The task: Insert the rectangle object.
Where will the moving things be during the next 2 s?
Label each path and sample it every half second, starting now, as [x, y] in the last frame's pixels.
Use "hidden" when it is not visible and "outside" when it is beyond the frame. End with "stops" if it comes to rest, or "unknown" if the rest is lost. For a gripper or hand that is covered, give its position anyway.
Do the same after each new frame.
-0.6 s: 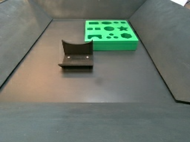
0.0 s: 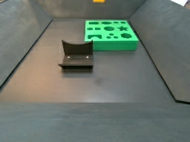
yellow rectangular peg: [99, 1] [96, 6] [93, 10] [93, 11] [95, 12]

